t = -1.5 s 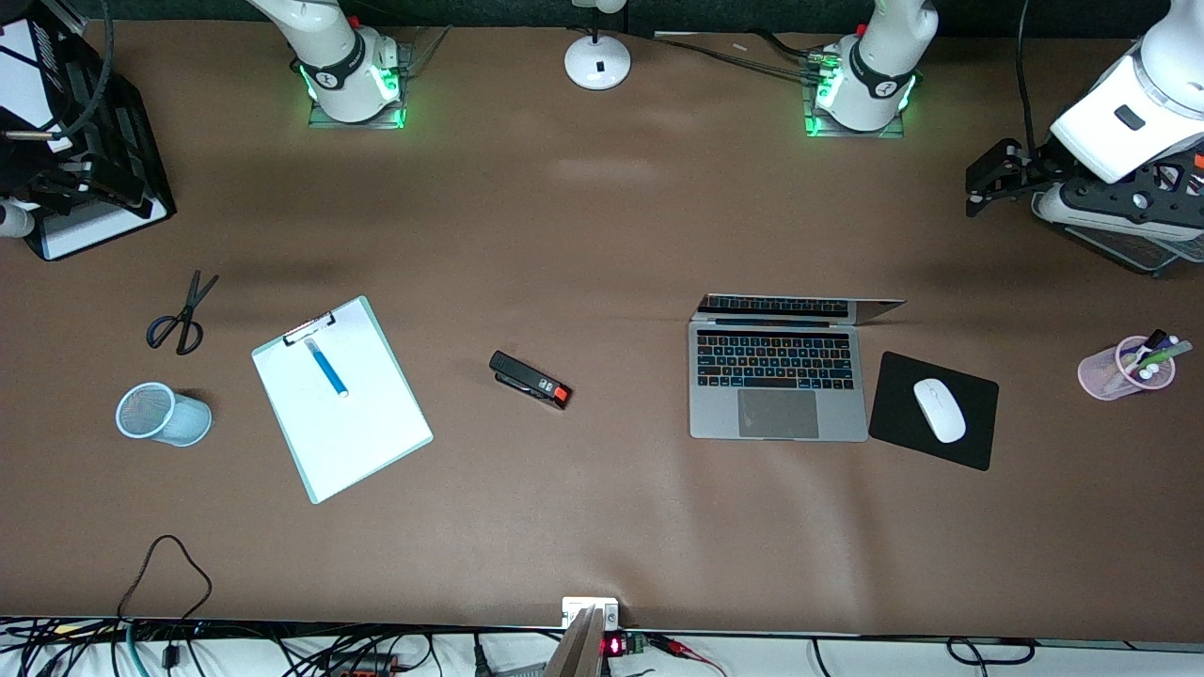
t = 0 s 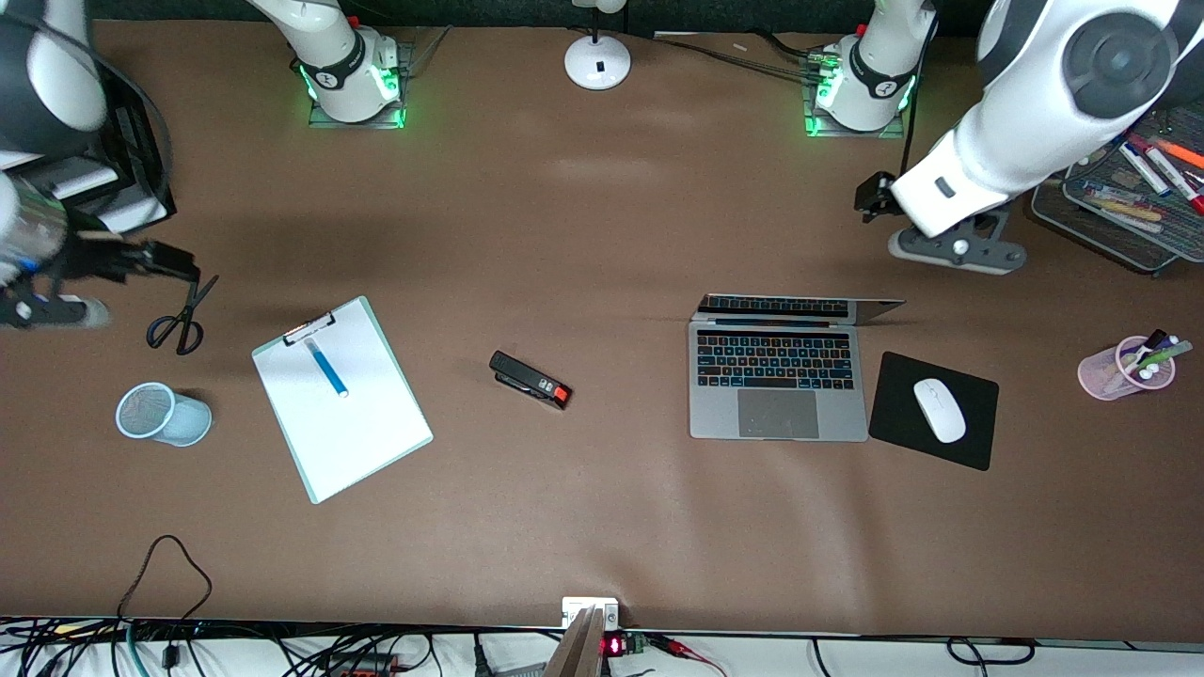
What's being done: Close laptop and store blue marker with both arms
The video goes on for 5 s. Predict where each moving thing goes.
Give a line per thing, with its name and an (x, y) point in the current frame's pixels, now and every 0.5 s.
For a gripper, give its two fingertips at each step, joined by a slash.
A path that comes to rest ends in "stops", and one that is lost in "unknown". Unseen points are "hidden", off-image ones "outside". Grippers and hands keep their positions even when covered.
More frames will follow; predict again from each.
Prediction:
robot's left gripper: (867, 217)/(936, 228) (842, 235)/(906, 242) (798, 254)/(858, 249) (781, 280)/(839, 276) (771, 290)/(828, 287) (770, 309)/(828, 307) (762, 330)/(819, 327) (766, 350)/(822, 349) (754, 377)/(806, 376) (743, 393)/(793, 393) (742, 399)/(792, 399)
robot's right gripper: (127, 277)/(194, 277) (220, 354)/(280, 341) (272, 390)/(324, 372) (294, 403)/(344, 383) (306, 405)/(347, 382) (309, 403)/(339, 383) (313, 401)/(338, 384) (316, 400)/(336, 386) (319, 399)/(333, 389) (323, 400)/(330, 394) (286, 425)/(296, 419)

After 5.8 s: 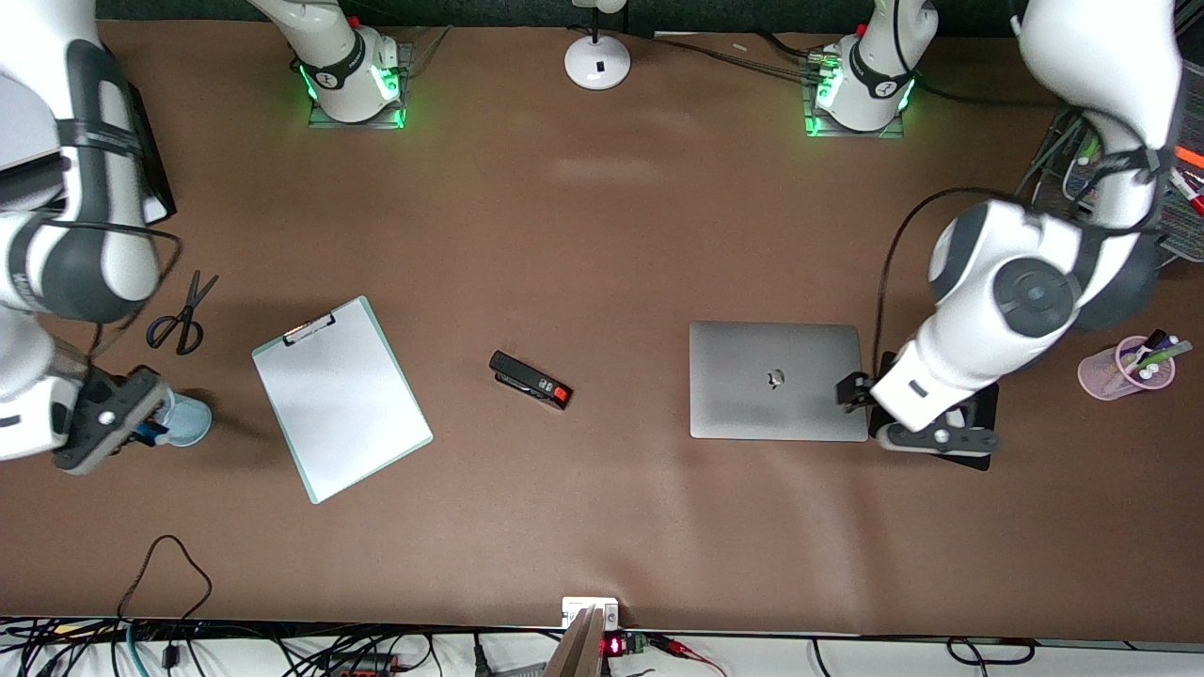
blue marker: (149, 431) (152, 415) (156, 399) (160, 382) (161, 382) (157, 387) (152, 393) stops
robot's left gripper: (850, 408)/(913, 411) (925, 358)/(1000, 365) (1006, 287)/(1091, 290) (1031, 214)/(1119, 224) (1022, 174)/(1108, 185) (1005, 171)/(1089, 185) (988, 191)/(1070, 207) (962, 190)/(1042, 208) stops
robot's right gripper: (149, 441)/(159, 431) (157, 437)/(163, 425) (162, 406)/(165, 396) (170, 382)/(171, 372) (171, 379)/(172, 369) (164, 385)/(166, 375) (160, 390)/(161, 381) (158, 403)/(162, 382) (117, 423)/(139, 367) (102, 396)/(136, 334) (129, 329)/(173, 280)

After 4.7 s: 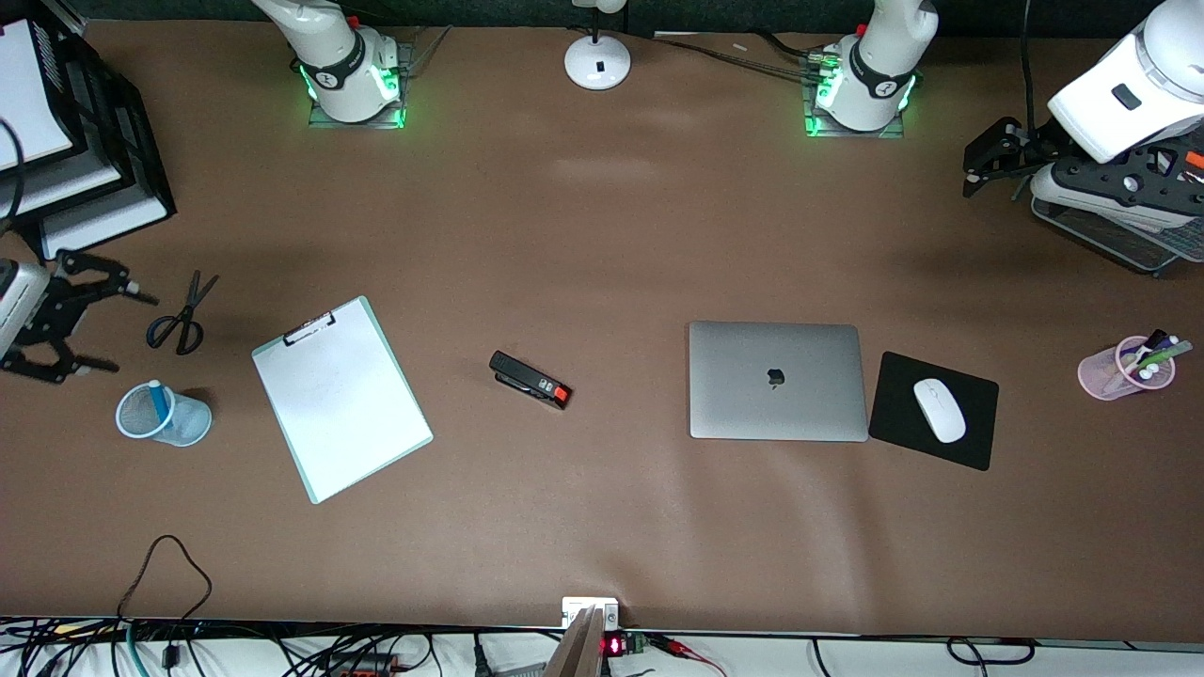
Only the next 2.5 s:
robot's left gripper: (967, 191)/(1047, 209) (972, 193)/(1052, 210) (982, 196)/(1062, 211) (981, 196)/(1061, 211) (982, 200)/(1062, 216) (989, 205)/(1069, 213)
robot's right gripper: (119, 364)/(155, 303) (123, 313)/(176, 277) (129, 248)/(196, 245) (22, 227)/(101, 234) (42, 228)/(120, 234) (53, 212)/(127, 217)

